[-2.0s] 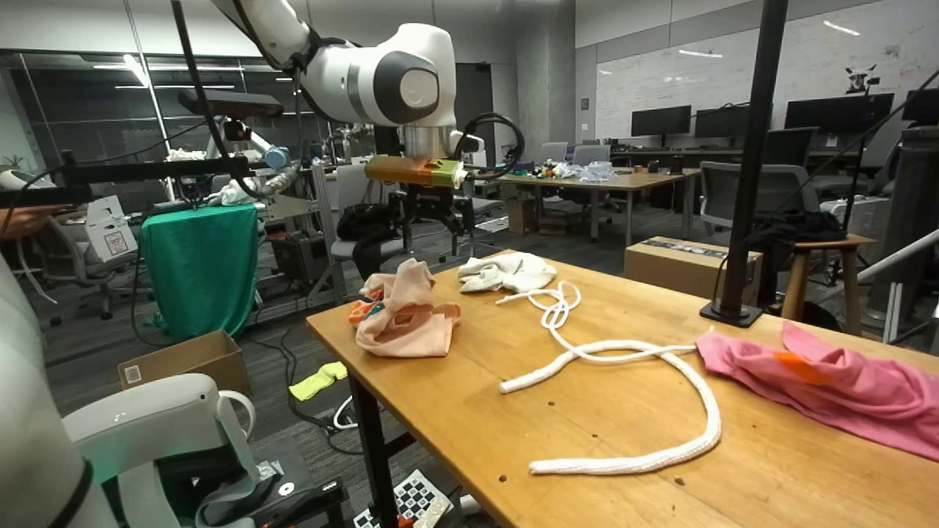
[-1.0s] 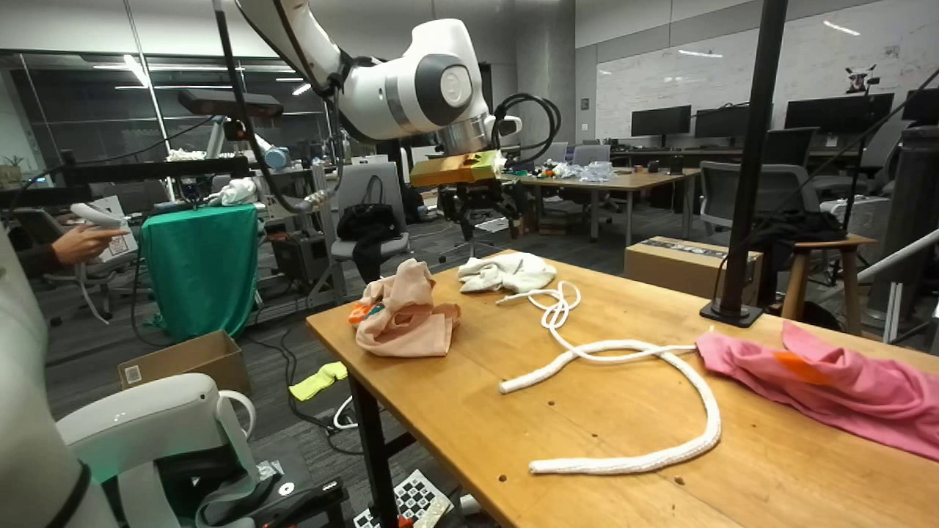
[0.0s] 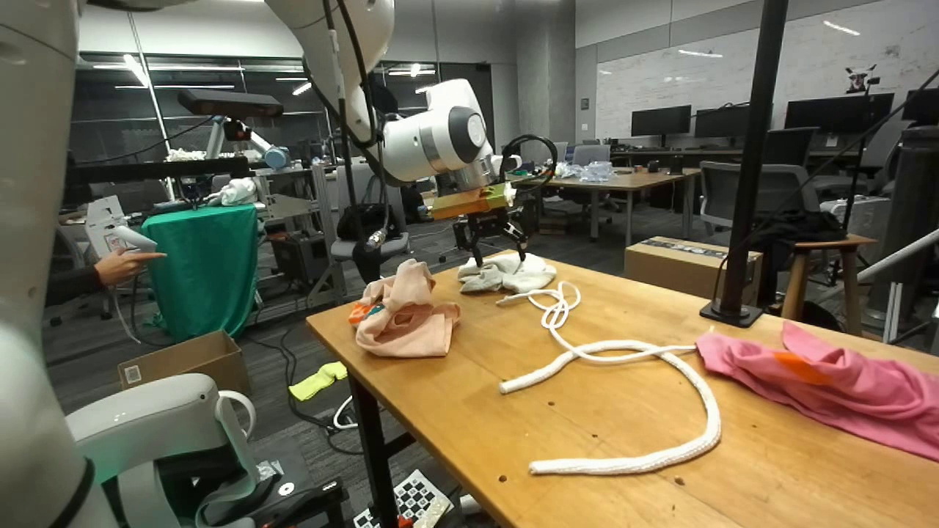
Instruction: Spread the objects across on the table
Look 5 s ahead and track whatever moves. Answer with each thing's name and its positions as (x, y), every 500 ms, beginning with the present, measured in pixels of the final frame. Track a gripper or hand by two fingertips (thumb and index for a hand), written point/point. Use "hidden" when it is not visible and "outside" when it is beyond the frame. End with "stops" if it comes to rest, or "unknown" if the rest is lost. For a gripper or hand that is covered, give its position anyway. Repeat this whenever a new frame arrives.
thin white rope: (575, 321) (575, 321) (577, 322) (583, 323) (594, 324) stops
operator's hand: (129, 249)/(166, 255) (125, 264)/(163, 271) (120, 278)/(159, 285) (119, 288)/(155, 295) (126, 295)/(161, 301) (136, 301)/(170, 305) outside outside outside outside outside
gripper: (521, 258)/(482, 264) (543, 270)/(503, 276) (558, 284)/(517, 290) (573, 292)/(532, 300) (602, 288)/(561, 300) (621, 284)/(580, 295) (631, 268)/(591, 280) (650, 246)/(607, 260) (679, 288)/(628, 296) (663, 339)/(613, 332) (655, 371)/(607, 355)

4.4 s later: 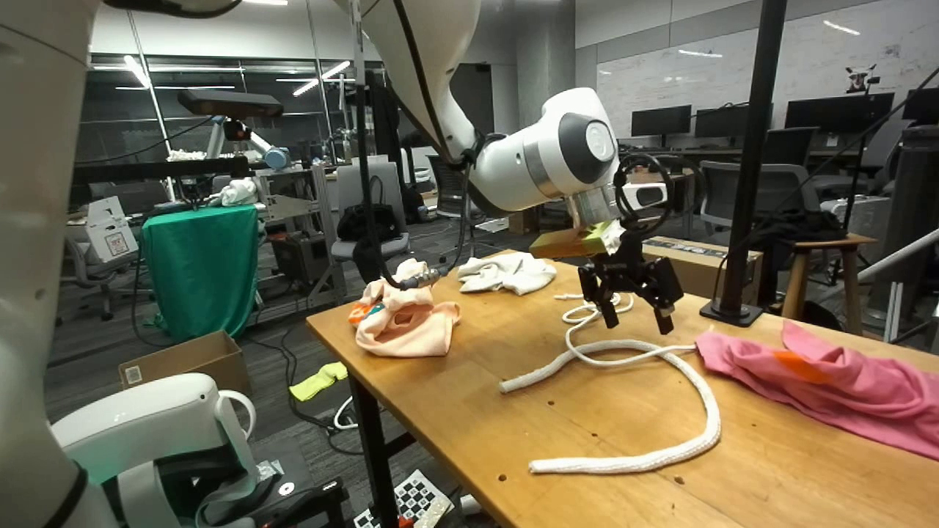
thin white rope: (602, 323) (602, 323) (602, 324) (602, 323) (602, 322) (602, 317) (602, 302) (595, 295) (598, 293) (599, 300) (597, 307)
operator's hand: outside outside outside outside outside outside outside (50, 263)/(77, 269) (68, 271)/(98, 276) (60, 264)/(85, 270) outside
gripper: (666, 330)/(615, 326) (657, 366)/(609, 352) (645, 378)/(600, 359) (628, 375)/(603, 362) (616, 366)/(614, 365) (616, 349)/(613, 348) (588, 289)/(586, 289) (576, 271)/(575, 271) (584, 267)/(582, 267) (604, 273)/(593, 273) (618, 256)/(584, 260)

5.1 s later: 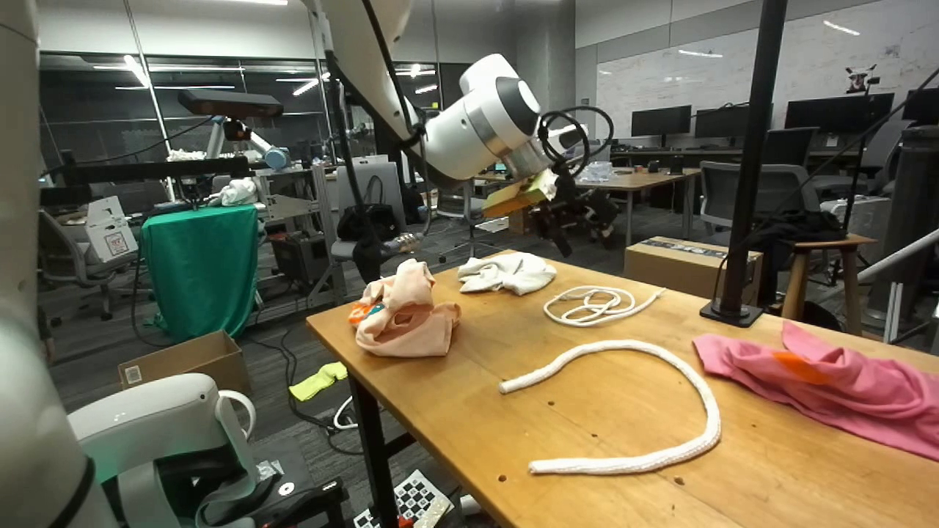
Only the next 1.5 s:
operator's hand: outside (69, 349)/(62, 362) (77, 341)/(71, 355) (82, 336)/(78, 351)
gripper: (610, 247)/(570, 255) (520, 216)/(475, 227) (419, 180)/(372, 190) (379, 156)/(333, 168)

